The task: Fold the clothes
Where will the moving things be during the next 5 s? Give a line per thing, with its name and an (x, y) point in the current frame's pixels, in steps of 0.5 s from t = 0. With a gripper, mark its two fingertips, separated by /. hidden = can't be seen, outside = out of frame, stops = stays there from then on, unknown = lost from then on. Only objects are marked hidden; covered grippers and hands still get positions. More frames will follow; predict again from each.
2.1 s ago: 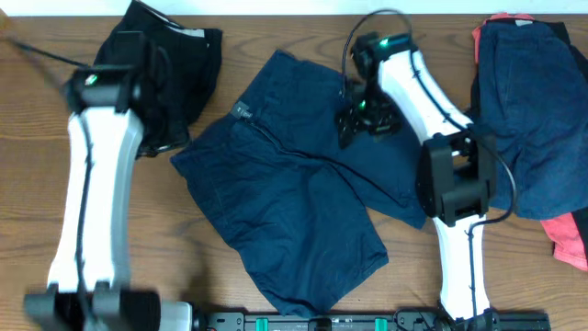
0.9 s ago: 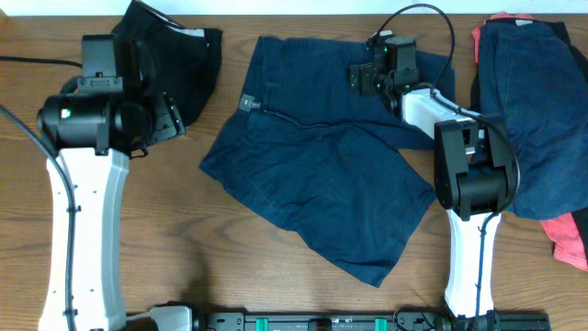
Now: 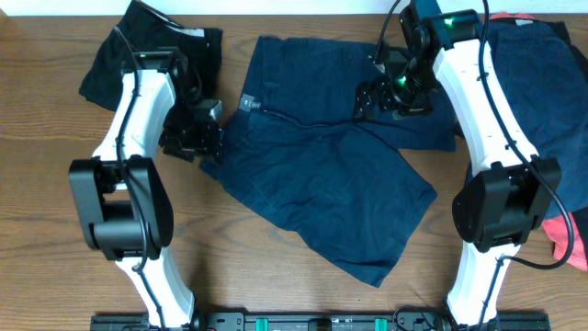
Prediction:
navy blue shorts: (327, 150) (327, 150) (326, 151) (323, 154) (324, 153) (326, 150) (327, 149) (326, 144) (324, 134) (325, 134) (337, 161)
robot's left gripper: (194, 161)/(219, 165) (202, 163)/(223, 167) (208, 177)/(214, 178) (212, 197)/(213, 197) (213, 196)/(214, 196) (216, 188)/(217, 187) (217, 187)/(217, 186) (216, 187)/(217, 187) (197, 178)/(198, 178) (186, 180)/(187, 179) (171, 198)/(172, 198)
robot's right gripper: (354, 120)/(393, 118) (344, 143)/(377, 138) (347, 143)/(380, 136) (372, 164)/(411, 160) (374, 240)/(405, 238) (379, 265)/(403, 267) (379, 272)/(392, 274) (390, 263)/(390, 263) (439, 187)/(439, 187) (469, 165)/(469, 165) (513, 163)/(513, 163)

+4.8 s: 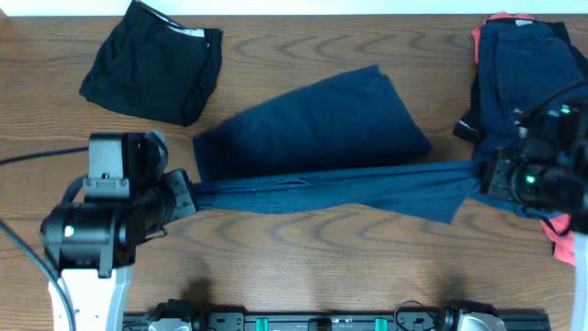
navy blue shorts: (326, 149) (354, 178) (354, 179) (354, 180) (355, 180) (355, 180) (355, 180) (356, 180) (355, 179) (361, 170) (355, 159)
robot's left gripper: (181, 191)/(182, 191) (164, 195)/(165, 195) (227, 203)/(242, 206) (276, 263)/(296, 266) (285, 272)/(308, 272) (296, 274)/(318, 279) (290, 278)/(312, 283) (304, 278)/(325, 284) (314, 280)/(315, 281) (278, 228)/(279, 228) (228, 210)/(230, 210)
robot's right gripper: (485, 170)/(485, 170) (505, 147)/(505, 147) (489, 136)/(489, 136) (490, 136)/(490, 136) (489, 136)/(489, 136) (489, 137)/(489, 137) (489, 138)/(489, 138) (489, 139)/(489, 139) (488, 139)/(488, 139) (485, 136)/(485, 136) (482, 124)/(482, 124)

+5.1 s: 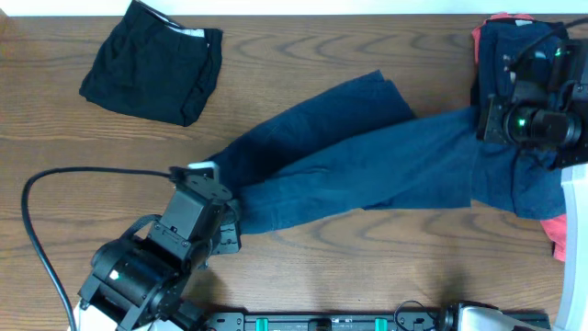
navy blue shorts: (353, 157) (338, 156) (322, 155) (311, 155) (310, 155) (310, 155) (310, 155) (310, 155) (310, 156) (305, 164) (284, 164)
robot's left gripper: (220, 213)/(222, 213) (199, 198)/(200, 198) (187, 162)/(188, 161) (188, 138)/(192, 136) (156, 147)/(197, 132) (157, 169)/(200, 152) (184, 183)/(223, 172) (190, 182)/(223, 174) (210, 174)/(212, 173) (204, 201)/(206, 201) (187, 178)/(188, 178)
robot's right gripper: (478, 112)/(478, 112) (442, 90)/(442, 90) (413, 90)/(413, 90) (409, 96)/(409, 96) (398, 98)/(426, 98) (393, 118)/(410, 117) (389, 133)/(406, 132) (389, 131)/(406, 131) (390, 129)/(405, 128) (387, 125)/(387, 125) (376, 138)/(376, 138)

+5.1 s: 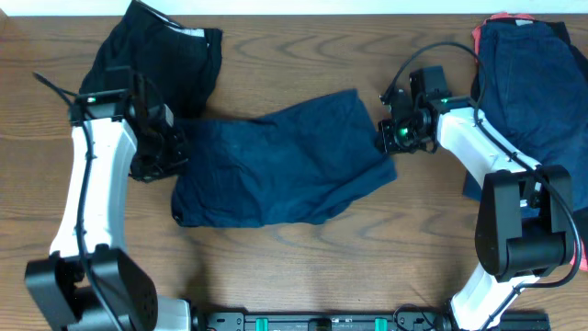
navy blue shorts: (279, 164) (275, 162) (274, 160) (274, 160) (275, 159) (263, 156) (260, 149) (265, 138) (289, 124) (299, 127) (311, 130)
robot's left gripper: (182, 169)/(183, 169) (186, 153)/(187, 153) (187, 154)/(188, 153) (186, 153)/(188, 153) (185, 156)/(186, 156) (176, 147)/(178, 147) (177, 132)/(178, 132) (194, 112)/(195, 112) (254, 88)/(255, 88) (283, 98)/(284, 98) (315, 97)/(316, 97)
robot's right gripper: (376, 145)/(376, 145) (370, 155)/(370, 155) (366, 136)/(366, 136) (365, 196)/(365, 196) (364, 144)/(364, 144) (356, 136)/(356, 136) (347, 139)/(347, 139) (338, 148)/(338, 148) (338, 148)/(338, 148) (342, 143)/(342, 143) (381, 106)/(381, 106)

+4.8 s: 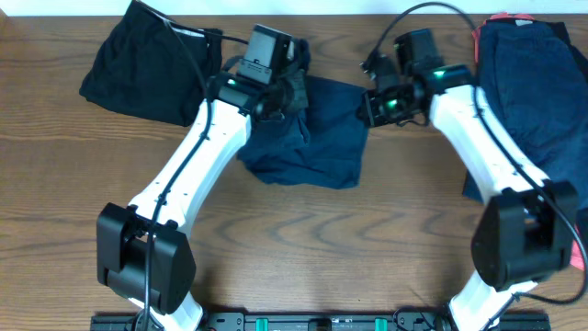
navy blue shorts: (305, 129) (319, 132) (322, 132) (322, 132) (322, 132) (322, 131) (336, 128) (358, 129) (368, 127) (356, 128) (335, 131)
robot's left gripper: (302, 92)/(303, 92) (309, 101)/(351, 98) (263, 92)/(306, 86) (214, 112)/(259, 103) (213, 112)/(258, 103) (212, 113)/(258, 104) (212, 113)/(258, 105) (211, 113)/(257, 106) (179, 118)/(224, 106) (149, 124)/(193, 106) (146, 127)/(190, 109)
robot's right gripper: (361, 113)/(361, 113) (393, 105)/(393, 105) (375, 115)/(383, 114) (348, 146)/(361, 145) (344, 151)/(356, 150) (349, 136)/(349, 136) (352, 102)/(352, 102) (361, 94)/(361, 94) (331, 62)/(331, 62) (285, 71)/(285, 71) (356, 79)/(356, 79)

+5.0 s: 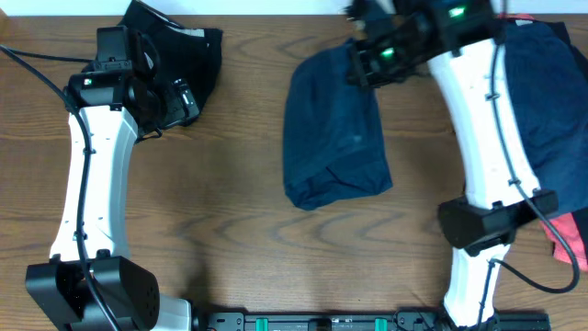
navy blue shorts: (334, 131) (346, 132) (351, 135) (359, 133) (359, 133) (346, 132) (333, 131) (323, 130) stops
robot's left gripper: (146, 127)/(190, 109) (146, 127)/(190, 109) (146, 127)/(190, 109) (146, 127)/(190, 109) (172, 123)/(219, 112) (178, 122)/(225, 113) (178, 121)/(225, 112) (190, 117)/(237, 112) (301, 125)/(339, 147) (330, 149)/(360, 178) (339, 164)/(365, 197)
robot's right gripper: (351, 79)/(351, 79) (362, 111)/(362, 111) (392, 112)/(392, 112) (393, 115)/(431, 114) (391, 118)/(430, 119) (388, 150)/(388, 150) (333, 162)/(333, 162) (353, 86)/(376, 86) (427, 70)/(453, 78) (436, 70)/(463, 80) (437, 71)/(464, 80)

